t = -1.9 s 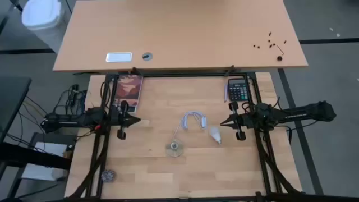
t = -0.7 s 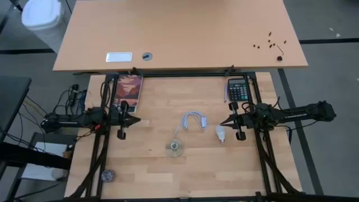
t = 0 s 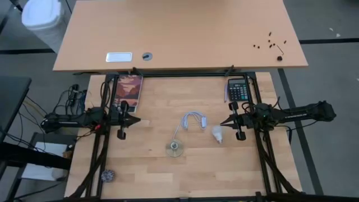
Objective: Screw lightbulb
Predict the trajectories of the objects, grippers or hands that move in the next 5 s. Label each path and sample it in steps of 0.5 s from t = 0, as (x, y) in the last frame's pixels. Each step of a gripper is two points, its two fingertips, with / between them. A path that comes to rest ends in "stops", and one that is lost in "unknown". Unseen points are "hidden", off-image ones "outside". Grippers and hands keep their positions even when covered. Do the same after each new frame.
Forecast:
robot's left gripper: (140, 120)/(140, 120) (140, 120)/(140, 120) (140, 120)/(140, 120) (140, 120)/(140, 120) (140, 120)/(140, 120) (140, 120)/(140, 120) (140, 118)/(140, 119) (139, 116)/(139, 116) (135, 103)/(135, 104) (136, 100)/(136, 101) (145, 109)/(145, 110)
robot's right gripper: (220, 125)/(220, 124) (220, 125)/(220, 124) (220, 125)/(220, 124) (220, 125)/(220, 124) (220, 125)/(220, 124) (221, 124)/(220, 123) (226, 121)/(225, 120) (233, 113)/(232, 112) (217, 108)/(217, 107) (213, 101)/(213, 100) (212, 100)/(212, 97)

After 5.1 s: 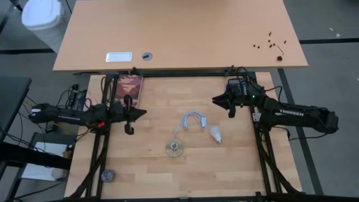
robot's left gripper: (147, 111)/(147, 112) (149, 112)/(149, 115) (148, 110)/(149, 116) (148, 117)/(147, 123) (149, 116)/(148, 121) (150, 117)/(149, 123) (150, 118)/(149, 124) (149, 122)/(147, 128) (154, 125)/(153, 131) (159, 127)/(158, 132) (158, 129)/(158, 134)
robot's right gripper: (212, 101)/(212, 98) (210, 103)/(210, 99) (210, 102)/(211, 98) (209, 102)/(210, 99) (203, 104)/(205, 101) (204, 105)/(206, 102) (204, 105)/(206, 102) (202, 108)/(204, 104) (205, 120)/(208, 115) (218, 131)/(225, 125) (216, 138)/(223, 132)

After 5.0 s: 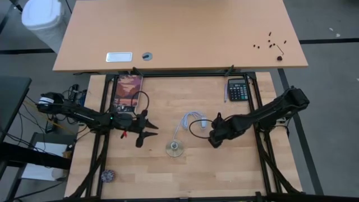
white light bulb: hidden hidden hidden hidden (186, 133) (176, 137) (175, 140) stops
robot's left gripper: (158, 129)/(158, 134) (157, 132)/(156, 137) (156, 135)/(155, 140) (155, 140)/(153, 145) (162, 143)/(160, 148) (168, 144)/(167, 149) (168, 144)/(167, 150) (168, 144)/(167, 150) (165, 148)/(164, 153) (172, 145)/(171, 150) (178, 145)/(177, 151)
robot's right gripper: (216, 138)/(223, 132) (210, 136)/(217, 130) (210, 134)/(215, 129) (209, 134)/(212, 130) (183, 136)/(185, 131) (173, 143)/(174, 137) (172, 144)/(174, 137) (173, 142)/(175, 136) (175, 144)/(177, 138) stops

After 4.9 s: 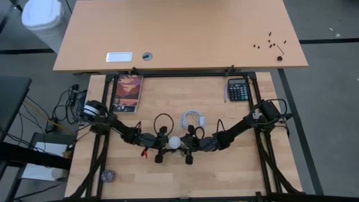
white light bulb: (174, 143) (176, 143) (176, 140) (179, 141) (182, 141) (182, 141) (182, 144) (181, 136) (179, 129) (178, 123) (177, 121)
round lamp socket with white cord: (179, 149) (182, 149) (182, 148) (182, 148) (182, 148) (182, 148) (183, 149) (182, 142) (181, 135) (180, 130) (180, 128)
robot's left gripper: (177, 144)/(176, 150) (180, 144)/(179, 152) (179, 143)/(178, 152) (176, 132)/(176, 142) (175, 127)/(176, 137) (176, 128)/(176, 137) (172, 133)/(173, 143) (172, 141)/(173, 150) (173, 130)/(175, 138) (173, 123)/(174, 131) (175, 121)/(177, 129)
robot's right gripper: (173, 146)/(174, 140) (176, 146)/(177, 139) (176, 144)/(177, 137) (179, 144)/(180, 138) (179, 144)/(181, 137) (179, 146)/(180, 139) (180, 147)/(180, 141) (179, 143)/(180, 137) (177, 130)/(178, 124) (176, 125)/(177, 119) (176, 125)/(177, 119)

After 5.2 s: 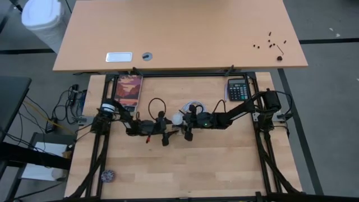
robot's right gripper: (176, 125)/(177, 119) (176, 126)/(177, 119) (176, 127)/(177, 120) (176, 128)/(177, 120) (181, 129)/(181, 122) (185, 128)/(186, 121) (188, 128)/(188, 120) (189, 129)/(187, 116) (184, 131)/(180, 117) (180, 131)/(176, 117) (177, 129)/(173, 116)

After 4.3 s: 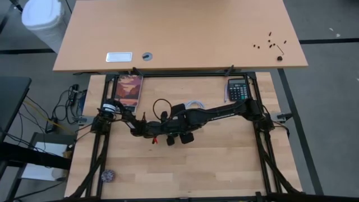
robot's right gripper: (181, 130)/(177, 117) (177, 131)/(173, 117) (177, 127)/(174, 116) (177, 129)/(174, 118) (177, 128)/(174, 117) (177, 130)/(174, 119) (176, 126)/(175, 117) stops

